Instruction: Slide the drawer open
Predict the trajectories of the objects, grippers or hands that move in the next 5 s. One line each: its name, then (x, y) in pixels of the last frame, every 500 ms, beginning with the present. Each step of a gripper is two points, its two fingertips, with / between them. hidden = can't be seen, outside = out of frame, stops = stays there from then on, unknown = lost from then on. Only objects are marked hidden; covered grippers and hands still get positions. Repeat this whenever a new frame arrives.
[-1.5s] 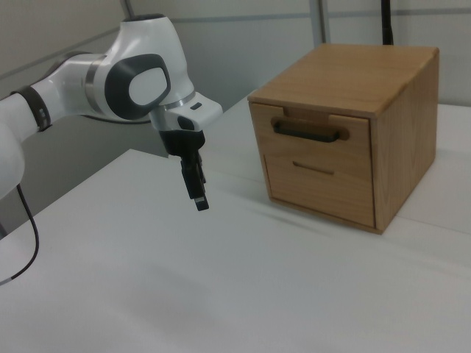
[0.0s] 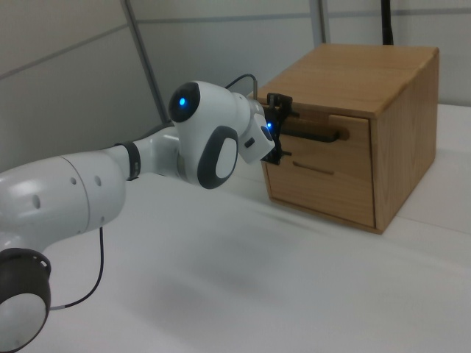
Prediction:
wooden drawer with black handle: (338, 120) (338, 120) (336, 122) (334, 124) (327, 132) (319, 142) (315, 146) (315, 146) (315, 146) (315, 146) (305, 156)
gripper: (289, 153)/(296, 117) (301, 147)/(304, 122) (303, 138)/(304, 132) (300, 141)/(301, 134) (288, 151)/(290, 144) (274, 164)/(276, 157) (259, 159)/(261, 152) (258, 166)/(263, 153) (266, 176)/(274, 151) (276, 168)/(278, 162) (264, 181)/(266, 175)

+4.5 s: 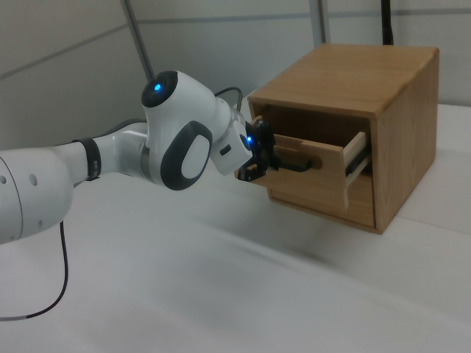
wooden drawer with black handle: (315, 146) (305, 157) (295, 166) (289, 171) (284, 176) stops
gripper: (276, 168)/(278, 162) (263, 182)/(266, 176) (249, 202)/(252, 197) (232, 205)/(236, 199) (221, 197)/(227, 190) (200, 204)/(215, 178) (198, 215)/(190, 190) (207, 216)/(179, 203) (210, 221)/(179, 209) (213, 225)/(182, 213) (215, 226)/(184, 214)

